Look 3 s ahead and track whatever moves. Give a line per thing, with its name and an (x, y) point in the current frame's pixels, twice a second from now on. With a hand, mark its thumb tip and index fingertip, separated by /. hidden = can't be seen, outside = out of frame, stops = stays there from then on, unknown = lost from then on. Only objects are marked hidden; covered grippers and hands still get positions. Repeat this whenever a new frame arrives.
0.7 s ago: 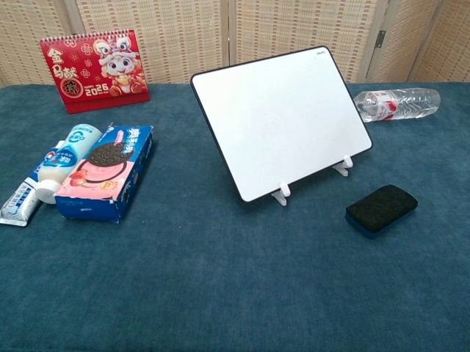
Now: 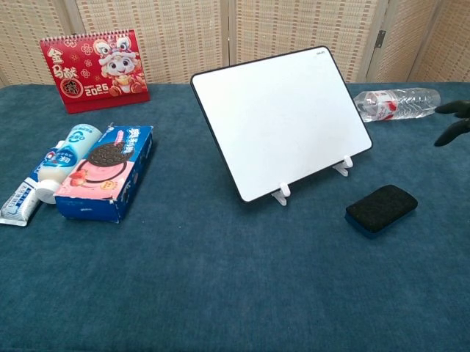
black and blue whiteboard eraser: (382, 210) (382, 210) (378, 208) (368, 153) (316, 96) (300, 97) (299, 98)
right robot hand: (469, 192)/(436, 144) (422, 218)/(378, 180) (391, 221)/(363, 194) (378, 169)/(359, 137) (321, 112)/(310, 81) (306, 114)/(299, 66) (323, 122)/(304, 55)

